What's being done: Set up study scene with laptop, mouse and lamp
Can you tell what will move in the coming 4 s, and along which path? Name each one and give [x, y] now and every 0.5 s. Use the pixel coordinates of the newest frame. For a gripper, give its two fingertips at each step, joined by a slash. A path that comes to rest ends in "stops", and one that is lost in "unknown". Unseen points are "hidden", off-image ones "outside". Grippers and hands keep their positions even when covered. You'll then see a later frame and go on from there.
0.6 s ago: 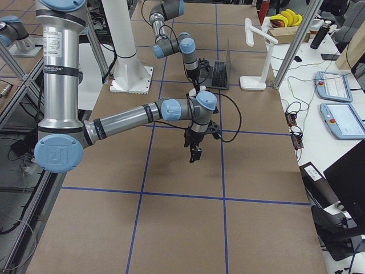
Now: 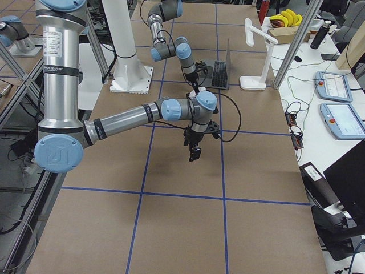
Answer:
robot's left gripper: [198, 90]/[199, 95] [198, 86]/[200, 94] [195, 63]/[196, 70] [195, 37]/[195, 44] [204, 19]/[203, 26] [210, 2]/[209, 9] outside outside outside
robot's right gripper: [186, 147]/[191, 161] [186, 146]/[191, 160] [190, 146]/[194, 160] [198, 145]/[200, 160] [206, 146]/[206, 161] [211, 152]/[211, 168] [211, 169]/[212, 186] [209, 176]/[210, 195] [208, 182]/[208, 201]

